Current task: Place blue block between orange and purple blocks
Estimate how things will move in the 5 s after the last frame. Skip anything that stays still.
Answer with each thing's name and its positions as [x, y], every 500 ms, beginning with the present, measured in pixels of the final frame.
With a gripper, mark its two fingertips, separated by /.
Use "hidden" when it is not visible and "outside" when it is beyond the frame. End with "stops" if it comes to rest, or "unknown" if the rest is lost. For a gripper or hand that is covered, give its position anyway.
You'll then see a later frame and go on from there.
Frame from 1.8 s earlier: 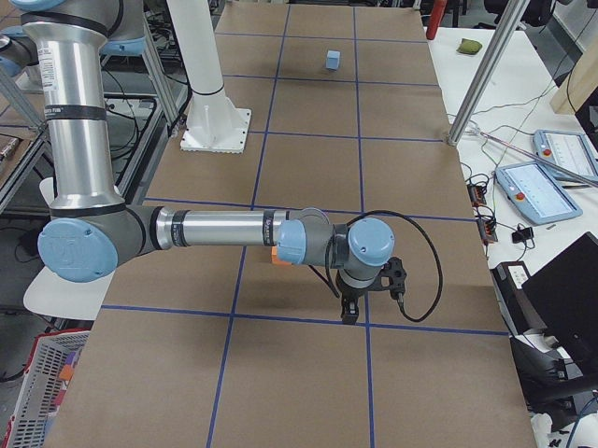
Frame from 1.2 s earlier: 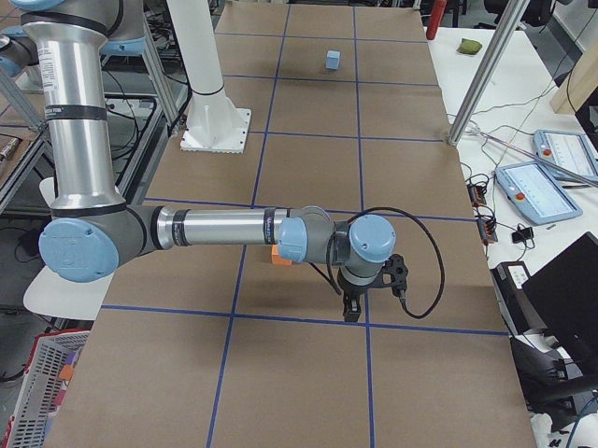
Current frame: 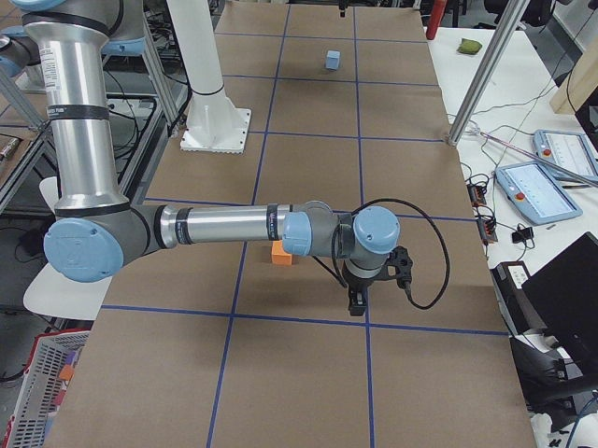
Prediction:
light blue block: [333, 60] [333, 60] [333, 60] [333, 61] [333, 62] [336, 61] [348, 67] hidden hidden hidden hidden
robot's left gripper: [343, 15]/[341, 24] [333, 38]/[332, 47] [330, 48]/[329, 58] [331, 53]/[328, 63] [333, 56]/[331, 65] [336, 58]/[335, 64] [345, 67]/[347, 74] [341, 97]/[343, 104] [333, 115]/[335, 123] [331, 124]/[331, 132] [334, 119]/[332, 133]
robot's right gripper: [352, 273]/[355, 307] [355, 272]/[358, 305] [355, 271]/[359, 304] [357, 269]/[361, 302] [359, 267]/[364, 299] [356, 268]/[360, 301] [358, 263]/[363, 295] [368, 243]/[376, 274] [378, 180]/[385, 209] [375, 146]/[377, 172] [369, 119]/[369, 143]

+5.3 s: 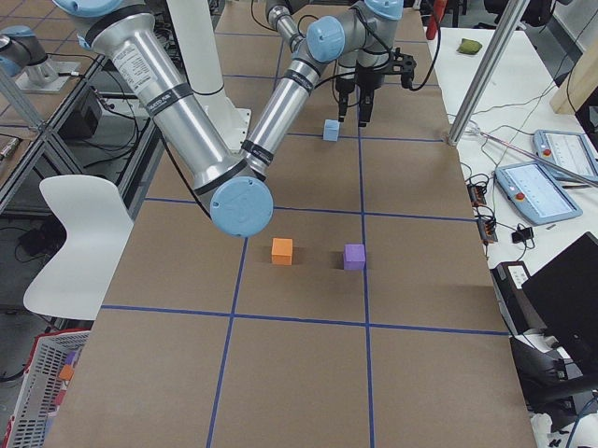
light blue block: [331, 131] [331, 131] [331, 131] [331, 131] [331, 131] [331, 131] [331, 131] [330, 126] [328, 119] [329, 141] [329, 176]
robot's left gripper: [340, 111]/[339, 123] [350, 79]/[352, 89] [352, 54]/[353, 64] [356, 43]/[356, 53] [357, 41]/[357, 51] [357, 40]/[357, 51] [357, 41]/[357, 51] [357, 40]/[357, 51] [358, 39]/[357, 49] [356, 17]/[351, 28] outside/[347, 10]
robot's right gripper: [363, 104]/[362, 127] [344, 88]/[344, 106] [341, 92]/[339, 108] [340, 106]/[339, 121] [335, 116]/[333, 129] [332, 122]/[331, 135] [332, 126]/[331, 138] [331, 124]/[329, 133] [328, 121]/[327, 130] [330, 146]/[332, 157] [331, 187]/[334, 200]

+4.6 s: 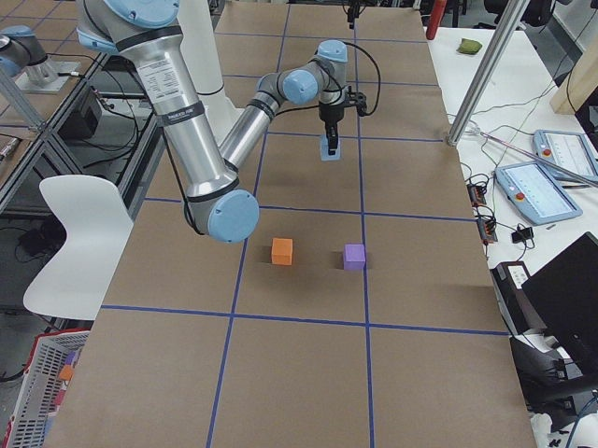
light blue block: [330, 147] [328, 184] [326, 221] [325, 247] [324, 248] stops
robot's left gripper: [355, 11]/[349, 21] outside/[348, 9] outside/[349, 10] [355, 1]/[350, 11] [356, 2]/[350, 12] [356, 2]/[350, 12] [356, 2]/[350, 12] [356, 2]/[350, 12] [356, 1]/[350, 11] outside/[348, 1] outside
robot's right gripper: [331, 154]/[333, 165] [330, 198]/[333, 211] [328, 234]/[330, 249] [323, 241]/[325, 256] [320, 243]/[321, 256] [322, 244]/[324, 257] [320, 243]/[322, 263] [328, 231]/[329, 255] [340, 236]/[343, 264] [341, 258]/[347, 289] [347, 264]/[352, 296]

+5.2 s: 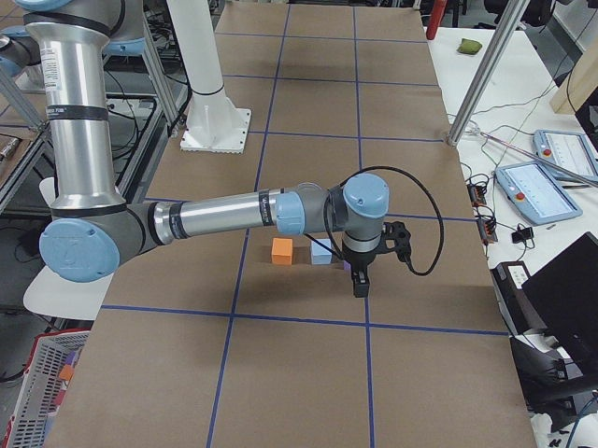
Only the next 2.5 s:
robot's right gripper: [352, 262]/[357, 293] [359, 262]/[362, 294] [346, 276]/[346, 310] [337, 277]/[335, 312] stops

